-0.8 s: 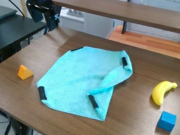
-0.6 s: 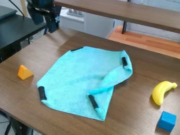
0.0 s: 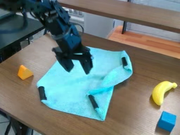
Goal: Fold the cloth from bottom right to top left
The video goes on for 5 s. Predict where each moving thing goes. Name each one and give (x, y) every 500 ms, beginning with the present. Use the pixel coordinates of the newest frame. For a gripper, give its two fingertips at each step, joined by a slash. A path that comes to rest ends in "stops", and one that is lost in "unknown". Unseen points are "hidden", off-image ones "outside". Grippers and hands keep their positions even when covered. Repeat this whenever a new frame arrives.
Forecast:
turquoise cloth: (84, 80) (84, 80) (84, 80) (84, 80) (84, 80) (85, 80) (86, 80) (87, 80) (87, 80) (85, 76) (83, 72)
black robot gripper: (69, 71)/(87, 74) (75, 92)/(98, 91) (80, 97)/(103, 95) (85, 102)/(107, 100) (89, 104)/(107, 102) (93, 105)/(106, 103) (96, 106)/(105, 104) (98, 106)/(105, 105) (101, 102)/(105, 101) (100, 82)/(103, 82) (93, 59)/(96, 59)

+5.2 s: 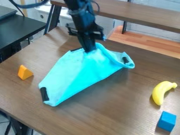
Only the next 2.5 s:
turquoise cloth: (82, 70) (79, 66) (79, 65) (80, 64) (81, 63) (81, 62)
black robot gripper: (88, 52)/(92, 51) (76, 38)/(81, 38) (71, 39)/(75, 38) (72, 39)/(76, 38) (73, 39)/(77, 38) (74, 39)/(78, 38)

